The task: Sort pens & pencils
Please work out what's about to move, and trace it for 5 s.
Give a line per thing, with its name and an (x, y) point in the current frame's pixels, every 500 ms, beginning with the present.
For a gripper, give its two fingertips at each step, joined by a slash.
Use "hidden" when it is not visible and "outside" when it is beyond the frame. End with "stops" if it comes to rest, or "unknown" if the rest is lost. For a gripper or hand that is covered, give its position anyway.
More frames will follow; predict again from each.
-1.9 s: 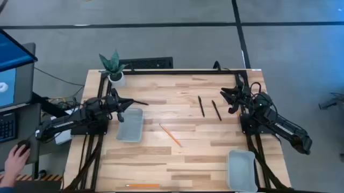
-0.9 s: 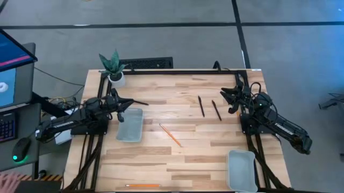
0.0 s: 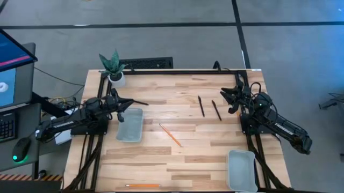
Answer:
robot's left gripper: (133, 100)/(134, 102) (133, 100)/(134, 102) (133, 100)/(134, 102) (133, 99)/(133, 101) (133, 99)/(133, 101) (133, 99)/(133, 101) (133, 100)/(134, 102) (133, 99)/(134, 102) (132, 97)/(133, 101) (127, 92)/(128, 97) (134, 92)/(135, 98)

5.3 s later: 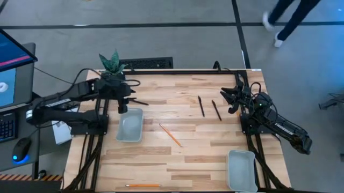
gray plastic bin: (130, 125) (130, 125) (130, 125) (130, 125) (130, 125) (130, 125) (131, 125) (132, 124) (133, 124) (136, 123) (139, 122)
robot's left gripper: (136, 92)/(136, 98) (136, 97)/(136, 105) (136, 99)/(136, 107) (134, 104)/(134, 112) (133, 106)/(132, 114) (131, 109)/(131, 116) (134, 110)/(134, 116) (136, 112)/(136, 114) (136, 114)/(136, 114) (136, 114)/(136, 114) (139, 112)/(139, 112)

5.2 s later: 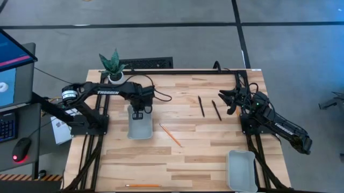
gray plastic bin: (140, 122) (152, 123) (164, 129) (168, 137) (171, 145) (171, 156) (170, 161) stops
robot's left gripper: (141, 109)/(141, 109) (151, 107)/(151, 107) (164, 113)/(164, 113) (172, 130)/(172, 130) (175, 136)/(175, 136) (171, 140)/(171, 140) (168, 146)/(168, 146) (169, 147)/(169, 147) (168, 147)/(168, 148) (169, 145)/(168, 147) (170, 141)/(170, 143)
robot's right gripper: (218, 94)/(219, 91) (218, 94)/(219, 91) (218, 94)/(219, 91) (218, 94)/(219, 91) (220, 92)/(220, 90) (226, 90)/(225, 87) stops

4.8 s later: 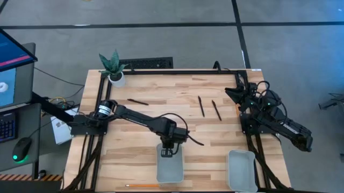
robot's left gripper: (171, 143)/(170, 146) (173, 129)/(173, 131) (150, 94)/(151, 97) (126, 92)/(127, 95) (123, 97)/(124, 99) (124, 99)/(125, 101) stops
robot's right gripper: (225, 91)/(225, 88) (225, 91)/(225, 89) (228, 98)/(226, 95) (215, 94)/(213, 90) (187, 103)/(184, 98) (176, 127)/(174, 123) (171, 139)/(170, 135) (171, 139)/(170, 135) (168, 138)/(168, 134) (168, 137)/(169, 132) (171, 133)/(172, 125)

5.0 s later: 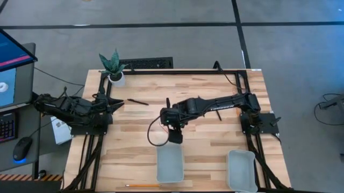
robot's right gripper: (171, 133)/(172, 125) (175, 145)/(175, 136) (175, 147)/(174, 139) (177, 149)/(176, 141) (174, 150)/(172, 142) (174, 150)/(173, 142) (174, 147)/(174, 144) (176, 147)/(176, 147) stops

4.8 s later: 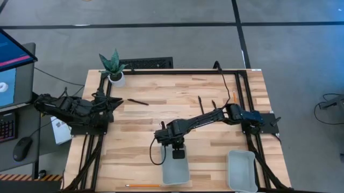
gray plastic bin: (175, 165) (174, 164) (174, 163) (174, 163) (175, 163) (176, 163) (177, 163) (180, 164) (181, 162) (194, 163) (204, 169)
robot's right gripper: (178, 147)/(178, 146) (177, 147)/(177, 146) (177, 147)/(177, 146) (177, 146)/(177, 146) (177, 146)/(177, 146) (180, 145)/(180, 145) (181, 144)/(181, 144) (184, 144)/(184, 144) (186, 142)/(186, 141) (196, 142)/(196, 142) (211, 152)/(211, 152)

